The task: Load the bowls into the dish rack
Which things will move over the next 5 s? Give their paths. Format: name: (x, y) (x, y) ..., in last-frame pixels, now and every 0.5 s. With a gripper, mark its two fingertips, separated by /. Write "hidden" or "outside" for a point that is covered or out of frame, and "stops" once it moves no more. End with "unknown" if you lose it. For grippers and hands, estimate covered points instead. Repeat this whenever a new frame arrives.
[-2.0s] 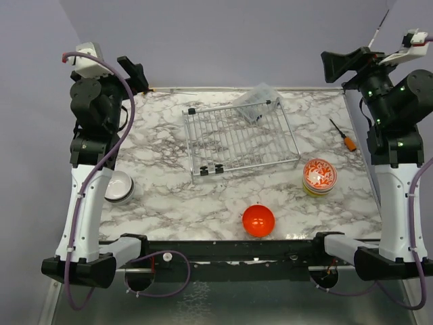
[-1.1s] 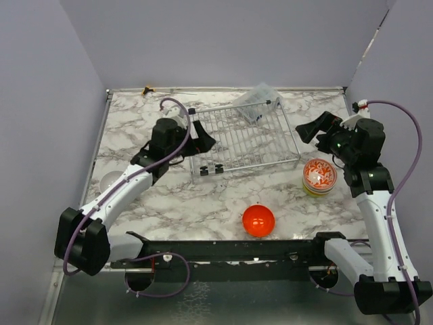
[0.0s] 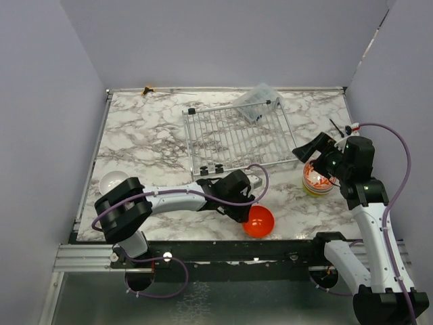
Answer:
orange bowl: (258, 221) (259, 217) (260, 153) (269, 145) (275, 141) (274, 137) (267, 125) (267, 114) (269, 115) hidden (260, 121)
robot's left gripper: (243, 218)/(248, 222) (250, 209)/(250, 209) (251, 150)/(251, 150) (263, 146)/(263, 146) (266, 143)/(266, 143) (264, 140)/(264, 140) (239, 137)/(252, 131) (196, 121)/(219, 117) (183, 122)/(207, 118) (181, 120)/(204, 114) (180, 120)/(202, 114)
robot's right gripper: (295, 150)/(311, 161) (294, 150)/(311, 161) (285, 145)/(298, 155) (274, 144)/(282, 156) (275, 138)/(281, 149) (276, 136)/(281, 144) (261, 123)/(270, 130) (261, 111)/(276, 112) (268, 115)/(281, 109) (264, 116)/(275, 108) (249, 123)/(264, 110)

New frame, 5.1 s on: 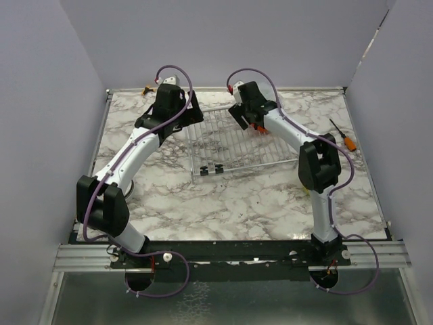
orange bowl: (260, 121) (262, 121) (262, 119) (263, 118) (264, 117) (265, 115) (268, 114) stops
robot's left gripper: (179, 120)/(201, 114) (180, 124)/(201, 117) (177, 134)/(197, 125) (175, 134)/(196, 125) (174, 133)/(194, 124) (172, 133)/(193, 124) (167, 135)/(188, 126) (167, 132)/(188, 123) (172, 122)/(194, 115) (172, 125)/(194, 119) (174, 130)/(195, 123)
robot's right gripper: (246, 122)/(262, 109) (245, 118)/(257, 115) (252, 124)/(263, 123) (257, 125)/(267, 123) (261, 119)/(273, 118) (263, 117)/(276, 117) (264, 116)/(277, 117) (268, 109)/(285, 112) (313, 133)/(331, 145) (304, 159)/(317, 169) (306, 166)/(312, 171)

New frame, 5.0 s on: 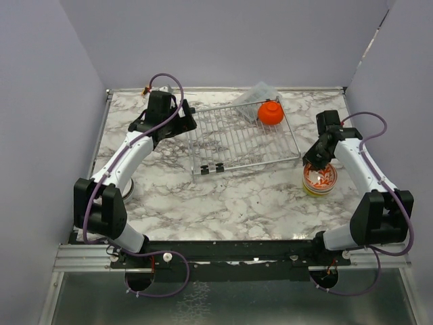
orange and white patterned bowl: (319, 175) (319, 169) (311, 143) (265, 131) (242, 131) (218, 131) (213, 134) (218, 137) (223, 139) (227, 139) (228, 139)
robot's left gripper: (174, 131)/(195, 124) (176, 131)/(197, 123) (173, 129)/(194, 119) (171, 143)/(189, 132) (173, 142)/(190, 133) (174, 141)/(189, 134) (173, 142)/(189, 136) (174, 146)/(189, 141) (178, 138)/(196, 133) (184, 131)/(202, 126) (175, 134)/(194, 128)
robot's right gripper: (307, 166)/(310, 168) (311, 161)/(311, 161) (306, 130)/(306, 130) (263, 121)/(263, 121) (241, 117)/(241, 117) (216, 120)/(216, 120) (214, 128)/(214, 128) (225, 130)/(226, 131) (233, 130)/(236, 133) (237, 123)/(247, 128) (216, 122)/(234, 119)

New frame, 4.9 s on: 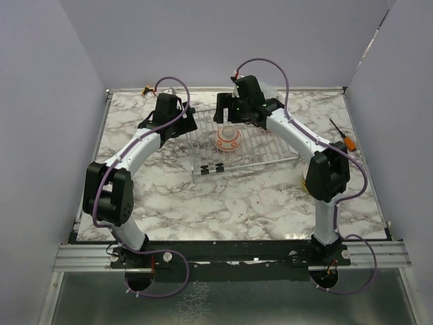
orange and white patterned bowl: (228, 139) (231, 139) (244, 139) (252, 136) (257, 134) (263, 135) (273, 138) (279, 137) stops
robot's left gripper: (177, 131)/(195, 125) (174, 139)/(192, 133) (174, 139)/(192, 133) (174, 141)/(192, 135) (173, 141)/(192, 134) (173, 140)/(192, 134) (174, 140)/(192, 133) (174, 140)/(192, 133) (174, 132)/(193, 124) (176, 122)/(195, 115) (177, 123)/(196, 116)
robot's right gripper: (216, 119)/(235, 118) (221, 134)/(236, 130) (238, 138)/(252, 134) (258, 143)/(272, 138) (250, 129)/(270, 125) (251, 126)/(264, 124) (267, 131)/(277, 130) (272, 127)/(282, 126) (280, 116)/(300, 119) (305, 156)/(319, 164) (305, 164)/(314, 169)

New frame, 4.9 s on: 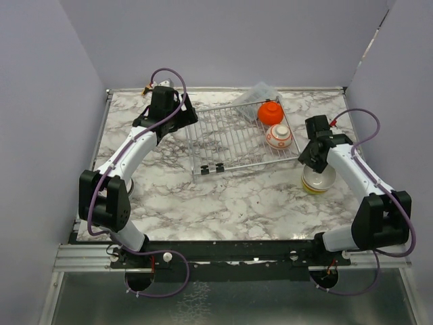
beige bowl: (319, 176) (320, 175) (324, 163) (297, 146) (250, 130) (221, 132) (207, 133) (204, 135) (210, 135) (218, 135) (223, 137)
robot's left gripper: (177, 123)/(196, 116) (177, 123)/(196, 116) (177, 124)/(196, 116) (177, 123)/(196, 115) (173, 134)/(191, 125) (171, 144)/(186, 136) (171, 149)/(186, 141) stops
robot's right gripper: (305, 163)/(315, 169) (310, 165)/(310, 165) (315, 152)/(315, 152) (295, 126)/(295, 126) (245, 120)/(245, 120) (220, 125)/(220, 125) (207, 124)/(207, 124) (205, 128)/(205, 128) (214, 127)/(215, 128) (227, 126)/(229, 128) (232, 126)/(237, 130)

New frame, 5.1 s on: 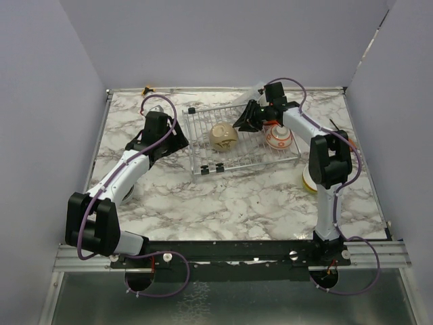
beige bowl: (223, 137) (224, 138) (224, 139) (227, 143) (241, 152) (252, 151) (258, 150) stops
robot's right gripper: (233, 127)/(238, 130) (231, 123)/(248, 130) (209, 124)/(231, 121) (216, 133)/(233, 129) (233, 144)/(249, 139) (245, 143)/(261, 139) (250, 141)/(268, 139) (255, 139)/(278, 139) (296, 153)/(313, 162) (299, 174)/(310, 179) (309, 174)/(309, 174)

